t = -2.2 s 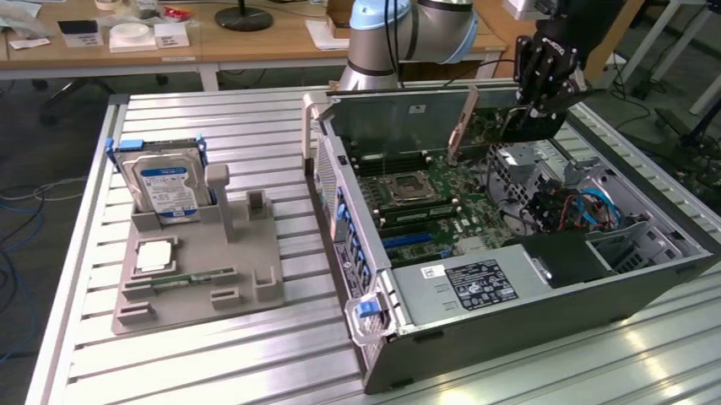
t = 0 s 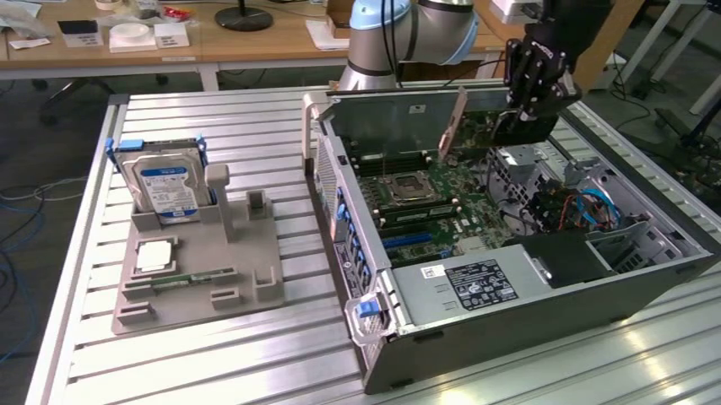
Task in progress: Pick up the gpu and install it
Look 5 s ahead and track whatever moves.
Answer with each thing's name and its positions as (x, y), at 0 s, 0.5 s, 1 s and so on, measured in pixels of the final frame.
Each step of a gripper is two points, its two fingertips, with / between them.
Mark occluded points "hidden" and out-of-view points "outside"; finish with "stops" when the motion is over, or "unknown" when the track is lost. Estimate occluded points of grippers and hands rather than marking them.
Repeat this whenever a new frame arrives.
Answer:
graphics card: (498, 127) (494, 128) (491, 130) (487, 131) (486, 132) (486, 132) (486, 132) (487, 133) stops
gripper: (527, 119)/(523, 114) (523, 121)/(519, 115) (519, 122)/(515, 116) (515, 123)/(512, 118) (514, 124)/(510, 118) (515, 124)/(511, 119) (515, 124)/(511, 119) (516, 125)/(511, 119) stops

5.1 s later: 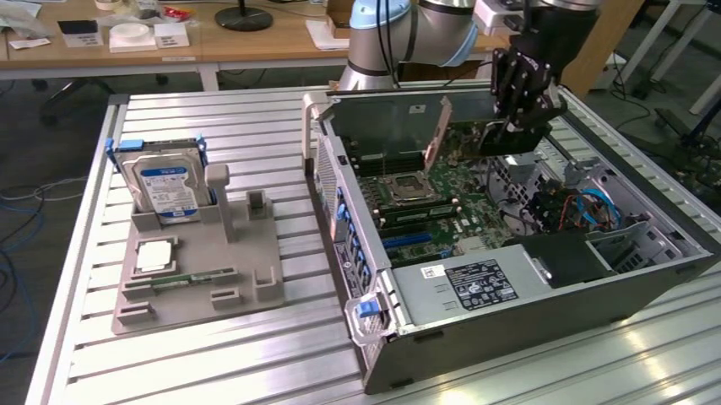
graphics card: (484, 138) (484, 140) (483, 141) (481, 144) (474, 147) (471, 150) (469, 153) (463, 156) (459, 159) (457, 161) (455, 163)
gripper: (514, 130)/(509, 125) (513, 133)/(509, 127) (512, 135)/(508, 129) (510, 137)/(506, 131) (504, 140)/(500, 134) (501, 143)/(497, 138) (498, 147)/(495, 141) (492, 150)/(489, 144) (488, 152)/(485, 146) (487, 155)/(483, 149) (483, 158)/(480, 152)

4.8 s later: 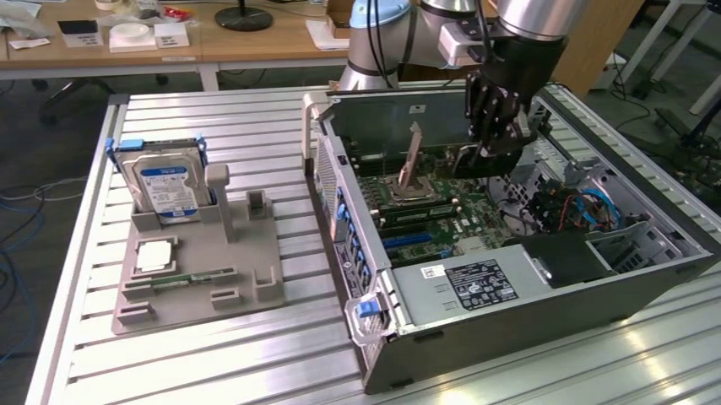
graphics card: (457, 162) (450, 166) (446, 169) (444, 172) (443, 176) (441, 179) (439, 181) (435, 185) (433, 187) stops
gripper: (487, 156)/(483, 151) (479, 161)/(475, 155) (474, 165)/(471, 159) (472, 168)/(469, 162) (470, 172)/(467, 166) (468, 176)/(465, 170) (466, 177)/(462, 172) (462, 181)/(458, 175) (460, 184)/(457, 178) (458, 186)/(455, 181) (457, 189)/(454, 183)

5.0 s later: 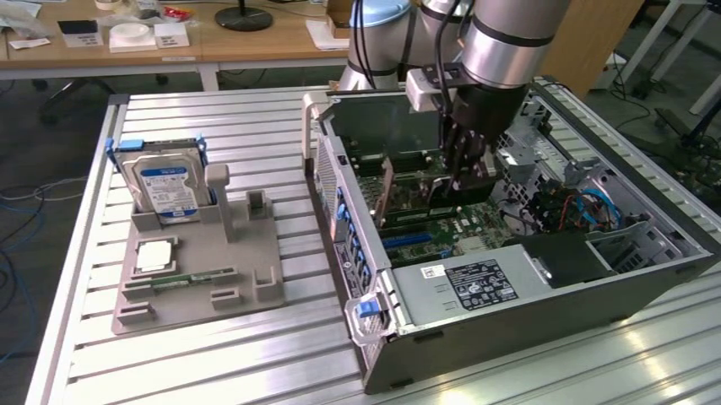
graphics card: (430, 191) (430, 191) (430, 191) (430, 193) (427, 194) (424, 196) (421, 198) (420, 201) (418, 204) stops
gripper: (457, 189)/(454, 183) (457, 189)/(454, 183) (457, 189)/(454, 184) (457, 190)/(453, 185) (454, 192)/(450, 187) (451, 194)/(448, 188) (447, 196)/(445, 190) (446, 199)/(443, 193) (444, 202)/(441, 196) stops

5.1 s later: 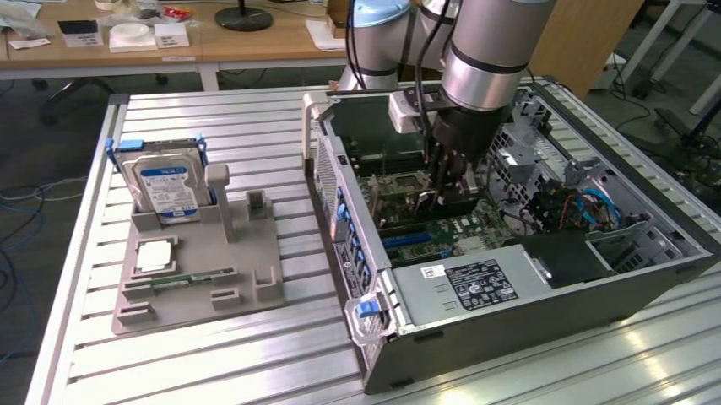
graphics card: (415, 205) (413, 207) (413, 208) (412, 210) (412, 211) (411, 213) (410, 215) stops
gripper: (442, 204)/(439, 198) (440, 205)/(438, 199) (440, 206)/(437, 200) (438, 208)/(436, 202) (438, 210)/(435, 204) (437, 211)/(435, 206) (435, 214)/(433, 208) stops

